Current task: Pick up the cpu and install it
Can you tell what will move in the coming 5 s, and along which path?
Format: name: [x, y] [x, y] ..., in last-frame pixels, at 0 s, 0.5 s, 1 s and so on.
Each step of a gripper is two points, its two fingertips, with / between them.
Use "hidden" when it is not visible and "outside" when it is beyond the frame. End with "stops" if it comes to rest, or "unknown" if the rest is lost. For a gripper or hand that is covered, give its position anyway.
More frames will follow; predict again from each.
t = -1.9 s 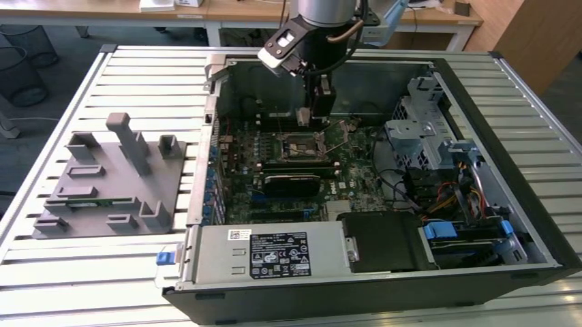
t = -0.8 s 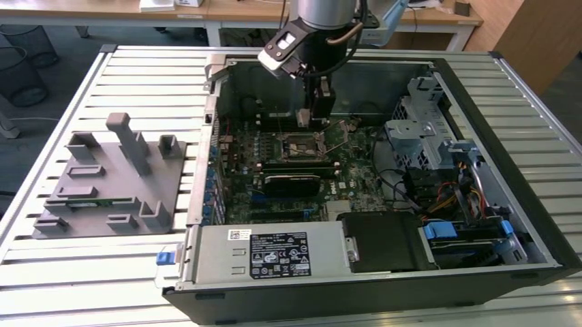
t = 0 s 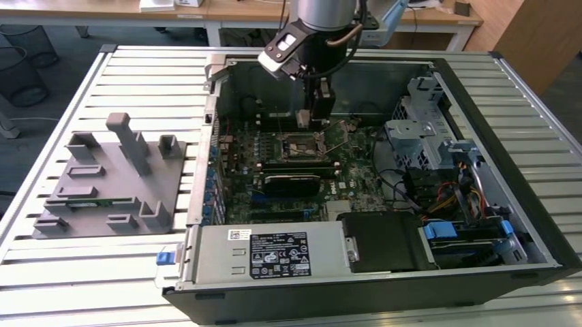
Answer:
silver CPU chip: [312, 118] [312, 119] [312, 120] [311, 123] [311, 125] [310, 127] [309, 129] [308, 131] [308, 133] stops
gripper: [313, 137]/[309, 121] [313, 138]/[309, 122] [313, 140]/[309, 123] [313, 142]/[308, 126] [312, 144]/[308, 128] [310, 145]/[306, 129] [310, 148]/[306, 132] [309, 150]/[305, 134] [309, 152]/[305, 136] stops

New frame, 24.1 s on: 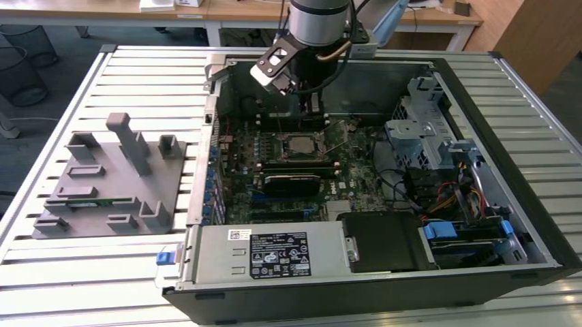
gripper: [305, 135]/[305, 135] [307, 135]/[307, 135] [310, 135]/[310, 135] [312, 135]/[312, 135] [314, 135]/[314, 135] [316, 135]/[316, 134] [318, 135]/[318, 134] [321, 135]/[321, 134] [324, 135]/[324, 134] [330, 134]/[330, 134] [336, 134]/[336, 134]

